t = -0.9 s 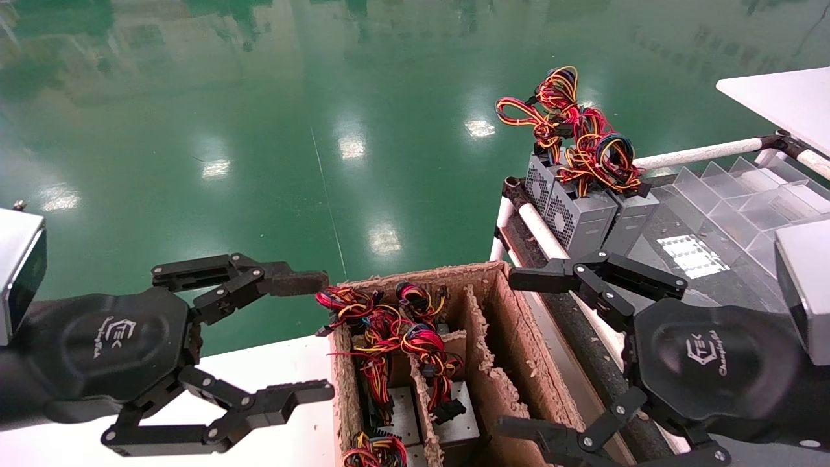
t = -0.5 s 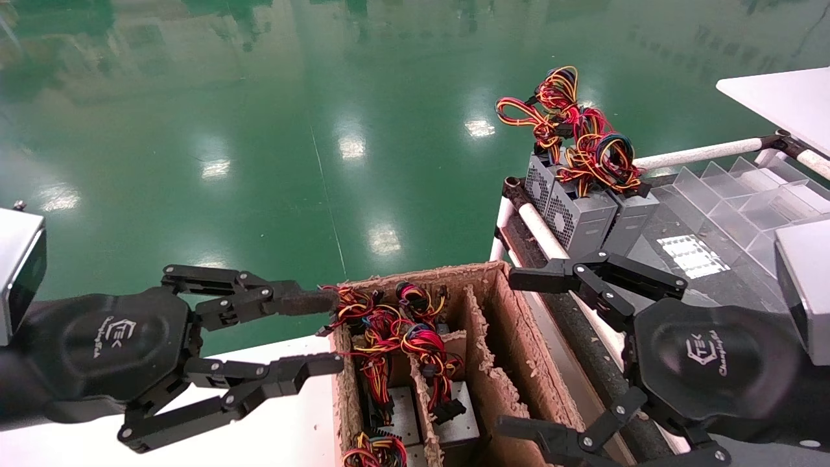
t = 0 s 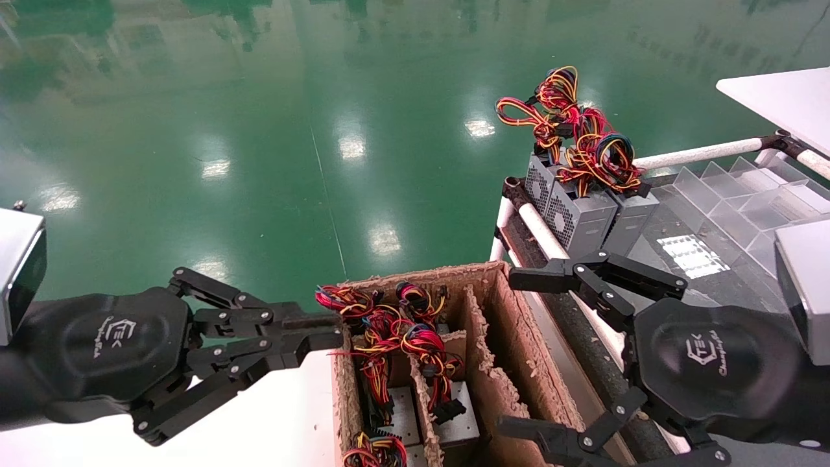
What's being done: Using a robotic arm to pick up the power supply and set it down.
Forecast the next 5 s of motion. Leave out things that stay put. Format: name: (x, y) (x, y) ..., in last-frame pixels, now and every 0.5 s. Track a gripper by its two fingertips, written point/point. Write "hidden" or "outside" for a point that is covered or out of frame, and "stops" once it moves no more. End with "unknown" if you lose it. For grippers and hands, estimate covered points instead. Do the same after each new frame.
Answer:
grey power supply with cable bundle: hidden hidden hidden hidden hidden hidden hidden hidden hidden (397, 438) (529, 309)
robot's left gripper: (342, 344)/(342, 318) (343, 335)/(343, 327) (342, 346)/(341, 316) (334, 375)/(334, 293) (318, 404)/(321, 274) (313, 411)/(317, 270) stops
robot's right gripper: (501, 423)/(508, 306) (500, 425)/(507, 308) outside/(489, 372) outside/(428, 465) outside outside outside outside outside (407, 447)/(409, 432) (567, 220)/(570, 210)

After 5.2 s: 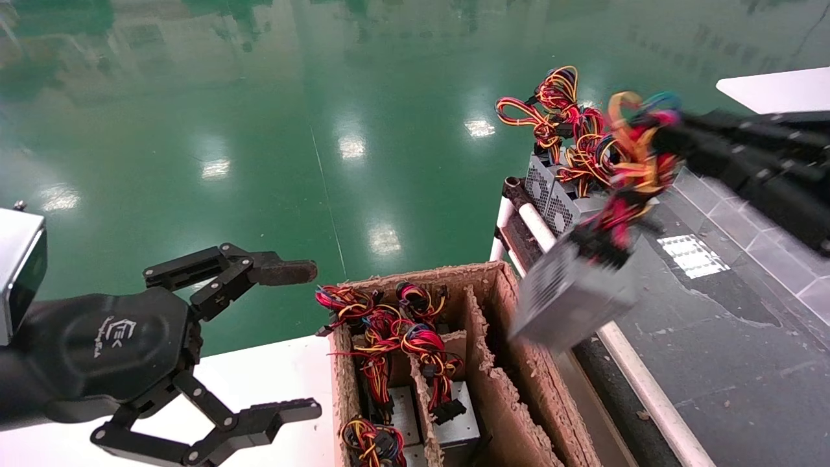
grey power supply with cable bundle: (593, 246) (691, 227) (695, 211) (712, 191) (694, 191) (672, 179) (658, 170) (641, 165) (637, 167) stops
robot's right gripper: (637, 162)/(640, 155) (739, 112)/(744, 107) (752, 106)/(757, 102) (756, 97)/(761, 94) (732, 95)/(737, 91) (705, 98)/(710, 95) (667, 99)/(672, 96) (638, 94)/(643, 91) (630, 100)/(634, 96) (629, 92)/(638, 85) (637, 22)/(665, 6)

